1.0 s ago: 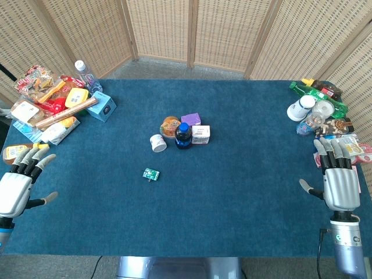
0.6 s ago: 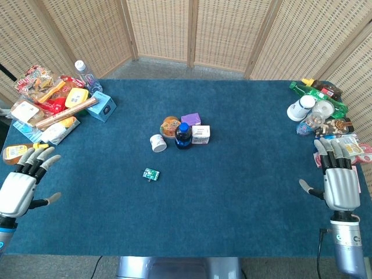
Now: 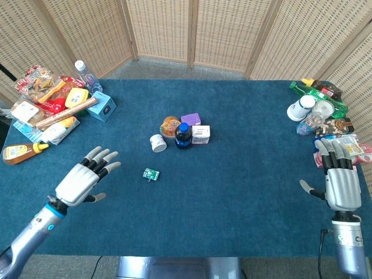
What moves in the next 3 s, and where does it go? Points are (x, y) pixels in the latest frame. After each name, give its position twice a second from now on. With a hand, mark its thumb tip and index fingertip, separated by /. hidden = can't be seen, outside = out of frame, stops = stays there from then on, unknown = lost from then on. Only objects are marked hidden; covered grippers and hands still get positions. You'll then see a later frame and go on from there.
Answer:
left robot hand: (105, 195)/(120, 164) (121, 186)/(138, 156) (136, 187)/(153, 162) (143, 186)/(156, 165) (145, 186)/(155, 168) (145, 183)/(153, 168) (144, 180)/(152, 165)

